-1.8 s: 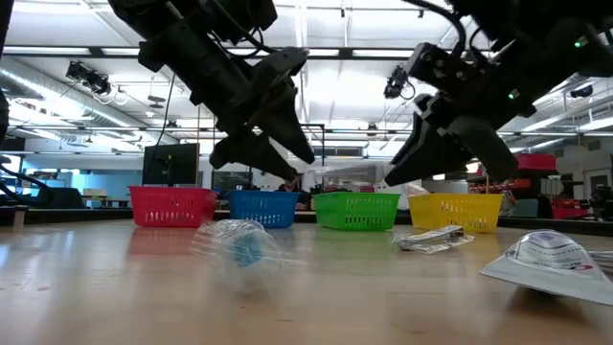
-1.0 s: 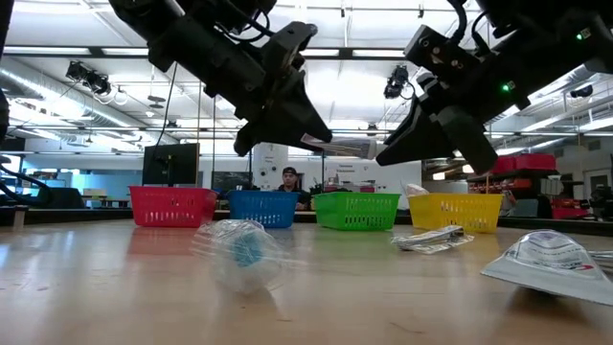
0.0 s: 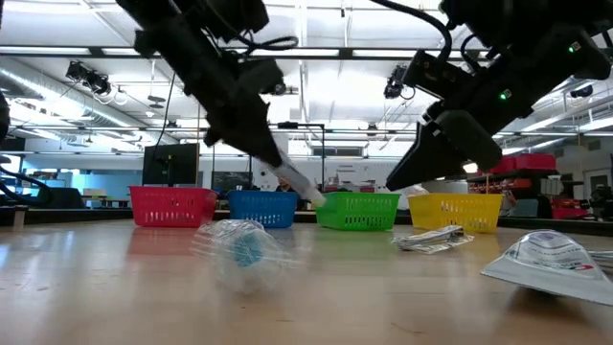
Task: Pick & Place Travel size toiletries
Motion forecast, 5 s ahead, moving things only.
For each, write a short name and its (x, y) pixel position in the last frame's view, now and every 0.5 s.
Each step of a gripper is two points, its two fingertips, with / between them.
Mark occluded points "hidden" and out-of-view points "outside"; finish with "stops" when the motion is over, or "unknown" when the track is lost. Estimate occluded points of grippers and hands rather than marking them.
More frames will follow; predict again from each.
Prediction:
white toothpaste packet: (295, 178) (242, 180) (190, 182) hidden hidden hidden hidden hidden hidden hidden hidden
bundle of flat sachets: (432, 240) (432, 240) (432, 240) (432, 240) (432, 240) (430, 239) (424, 238) (419, 238) (359, 196) (327, 153) (314, 134)
robot's left gripper: (280, 164)/(280, 163) (185, 116)/(185, 116) (167, 162)/(168, 162) (169, 182)/(177, 183) (220, 149)/(230, 148) (256, 117)/(261, 109) (255, 116)/(261, 107) (255, 116)/(261, 107) (281, 109)/(285, 98) (311, 146)/(318, 124) (313, 142)/(320, 124)
robot's right gripper: (388, 185)/(389, 180) (394, 193)/(393, 188) (413, 193)/(402, 197) (466, 141)/(430, 159) (485, 140)/(446, 164) (515, 183)/(474, 200) (467, 246)/(448, 238) (447, 244)/(437, 241) (380, 194)/(376, 193) (356, 173)/(354, 172) (340, 150)/(339, 151)

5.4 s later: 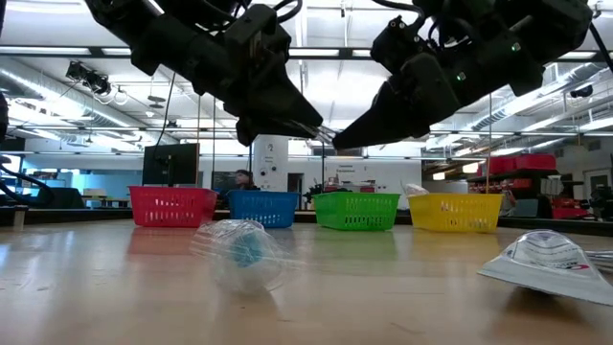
bundle of flat sachets: (310, 131) (306, 130) (284, 153) (261, 177) (262, 183) hidden hidden hidden hidden hidden hidden
robot's left gripper: (317, 134)/(321, 123) (318, 132)/(320, 126) (316, 136)/(319, 131) (279, 173)/(284, 172) (270, 182)/(275, 181) (270, 202)/(275, 201) (269, 196)/(280, 195) (290, 117)/(298, 106) (291, 88)/(293, 70) (264, 68)/(255, 40) (252, 88)/(246, 65)
robot's right gripper: (336, 144)/(336, 144) (334, 140)/(334, 141) (347, 162)/(346, 163) (374, 197)/(372, 199) (374, 197)/(372, 199) (370, 192)/(368, 194) (371, 190)/(368, 192) (381, 165)/(368, 171) (498, 109)/(452, 126) outside/(573, 176) outside

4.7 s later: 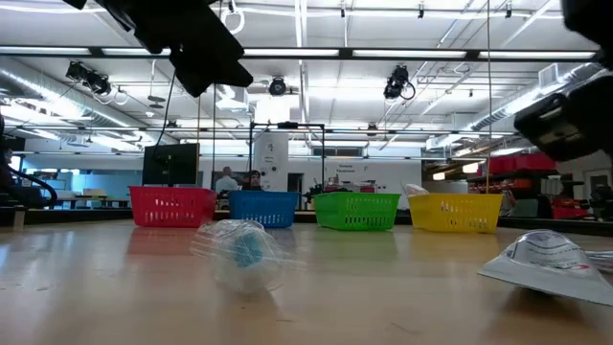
plastic-wrapped toothbrush: hidden hidden hidden hidden hidden hidden hidden hidden (272, 48) (283, 53) (283, 62)
robot's left gripper: (251, 81)/(243, 55) (250, 91)/(245, 67) (118, 177)/(119, 162) outside outside outside outside (17, 195)/(21, 192) (253, 61)/(255, 56) (302, 32)/(303, 28) (301, 37)/(303, 33)
robot's right gripper: outside outside/(554, 125) (502, 103)/(458, 115) (481, 113)/(444, 123) (483, 113)/(447, 125) (483, 112)/(447, 125) (455, 116)/(428, 125) (419, 105)/(401, 117) (317, 81)/(316, 104) (282, 49)/(282, 73) (279, 64)/(280, 72)

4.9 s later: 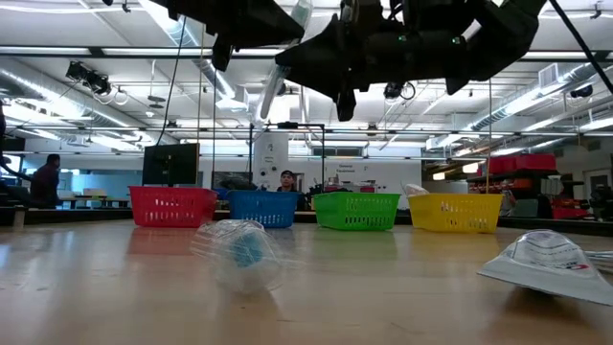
plastic-wrapped toothbrush: (284, 59) (279, 70) (318, 91) (377, 113) (416, 145) (440, 165) (442, 168) (441, 172) (441, 174) (445, 185) (447, 195)
yellow plastic basket: (455, 213) (455, 213) (455, 213) (455, 213) (455, 213) (455, 213) (455, 213) (456, 213) (457, 213) (465, 213) (471, 213)
robot's left gripper: (302, 37)/(303, 33) (297, 47)/(299, 43) (285, 70)/(293, 60) (281, 77)/(290, 66) stops
robot's right gripper: (278, 61)/(280, 72) (279, 70)/(280, 75) (283, 86)/(285, 90) (392, 116)/(394, 116) (433, 163)/(435, 164) (448, 174)/(450, 174) (451, 176)/(453, 177) (452, 183)/(454, 183) (449, 182)/(452, 183) (467, 187)/(472, 188) (446, 182)/(461, 183)

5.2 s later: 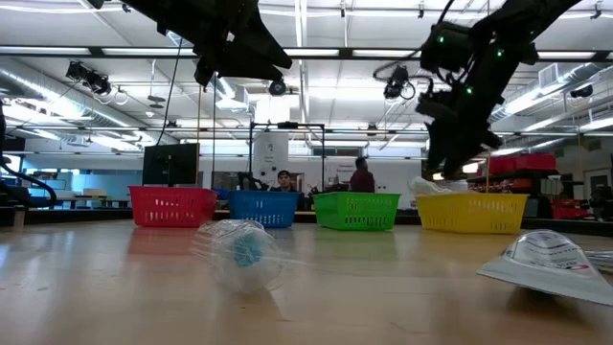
white toothpaste packet: (550, 266) (550, 266) (550, 266) (550, 266) (548, 267) (542, 267) (539, 267) (538, 266) (538, 267) (538, 269) (519, 268)
robot's right gripper: (431, 174)/(446, 178) (425, 122)/(428, 139) (500, 100)/(464, 127) (551, 123)/(484, 150) (587, 200)/(498, 217) (550, 244)/(485, 251) (497, 220)/(453, 225) (518, 216)/(462, 215) (514, 227)/(454, 228) (527, 205)/(462, 214) (518, 214)/(454, 217)

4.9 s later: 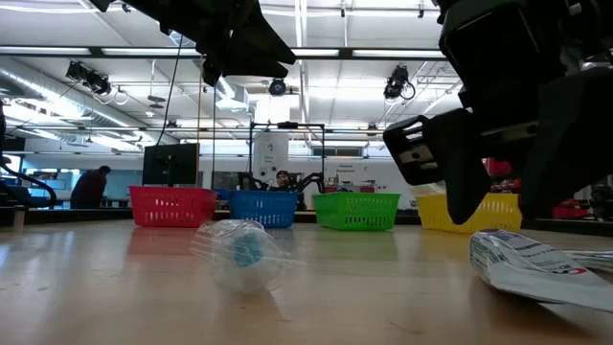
white toothpaste packet: (538, 269) (443, 263) (430, 250) (375, 185) (306, 107) (299, 100) (292, 95) (272, 120) (204, 148) (175, 180) (176, 187)
robot's left gripper: (287, 73)/(295, 60) (287, 73)/(295, 60) (290, 70)/(296, 55) (289, 62)/(291, 37) (271, 99)/(280, 79) (273, 98)/(282, 81) (278, 90)/(279, 89) (267, 113)/(267, 113) (185, 135)/(185, 135) (169, 172)/(169, 172) (171, 187)/(173, 186)
robot's right gripper: (525, 210)/(458, 215) (533, 273)/(464, 266) (504, 263)/(461, 261) (406, 190)/(384, 185) (332, 114)/(333, 106) (321, 100)/(323, 94) (319, 108)/(321, 102) (324, 143)/(327, 136) (339, 176)/(341, 168) (336, 174)/(336, 169) (334, 175)/(334, 172)

